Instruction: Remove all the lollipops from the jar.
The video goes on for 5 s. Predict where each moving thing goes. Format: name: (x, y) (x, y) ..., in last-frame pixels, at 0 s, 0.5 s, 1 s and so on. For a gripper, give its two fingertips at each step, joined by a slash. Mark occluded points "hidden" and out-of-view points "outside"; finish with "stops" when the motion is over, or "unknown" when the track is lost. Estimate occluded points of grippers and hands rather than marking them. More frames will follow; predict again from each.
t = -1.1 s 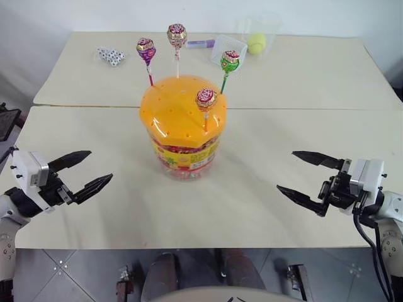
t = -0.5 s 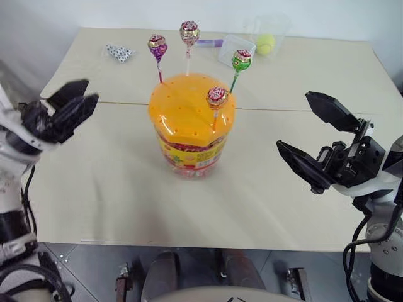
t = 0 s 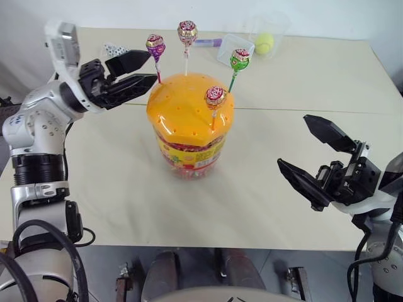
purple lollipop: (156, 55) (124, 51) (80, 46) (75, 139) (81, 176) (86, 175) (93, 173) (90, 174) (86, 176) (99, 168) (89, 173)
pink and white lollipop: (187, 43) (180, 44) (172, 46) (179, 45) (191, 45) (190, 44) (197, 43) (156, 27) (107, 8) (101, 182) (110, 198)
green lollipop: (237, 67) (232, 67) (225, 66) (230, 67) (240, 68) (239, 67) (246, 67) (242, 66) (238, 65) (256, 67) (243, 67)
orange lollipop: (215, 105) (212, 105) (208, 106) (215, 107) (224, 106) (222, 105) (229, 104) (225, 105) (221, 106) (240, 103) (227, 103)
left gripper: (151, 53)/(157, 77) (125, 52)/(134, 66) (87, 46)/(90, 51) (68, 134)/(74, 140) (55, 160)/(68, 172) (91, 83)/(99, 103) (174, 31)/(181, 54) (151, 21)/(156, 35) (110, 2)/(112, 5) (105, 186)/(108, 187) (88, 147)/(98, 160)
right gripper: (303, 116)/(278, 160) (297, 118)/(272, 166) (283, 122)/(263, 176) (270, 141)/(260, 192) (273, 144)/(265, 187) (288, 109)/(273, 144) (303, 129)/(281, 166) (293, 132)/(273, 176) (280, 131)/(263, 182) (256, 160)/(257, 209) (270, 123)/(259, 165)

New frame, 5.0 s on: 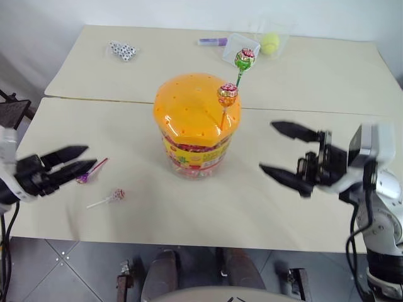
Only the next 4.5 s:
green lollipop: (243, 67) (243, 67) (238, 69) (316, 65) (323, 181) (316, 190) (318, 192) (317, 191) stops
orange lollipop: (227, 103) (227, 105) (222, 107) (235, 113) (220, 107) (219, 108) (233, 114) (274, 138) (314, 161) (339, 177)
left gripper: (88, 147)/(98, 160) (95, 98)/(98, 116) (91, 97)/(94, 116) (115, 108)/(115, 133) (128, 131)/(129, 160) (112, 114)/(115, 140) (114, 122)/(116, 145) (127, 135)/(128, 161) (141, 148)/(140, 178) (149, 157)/(146, 188)
right gripper: (270, 123)/(259, 165) (240, 65)/(217, 89) (228, 77)/(225, 82) (303, 77)/(301, 81) (318, 170)/(316, 178) (283, 127)/(275, 155) (234, 114)/(228, 150) (275, 139)/(270, 162) (315, 163)/(313, 174) (341, 179)/(340, 182)

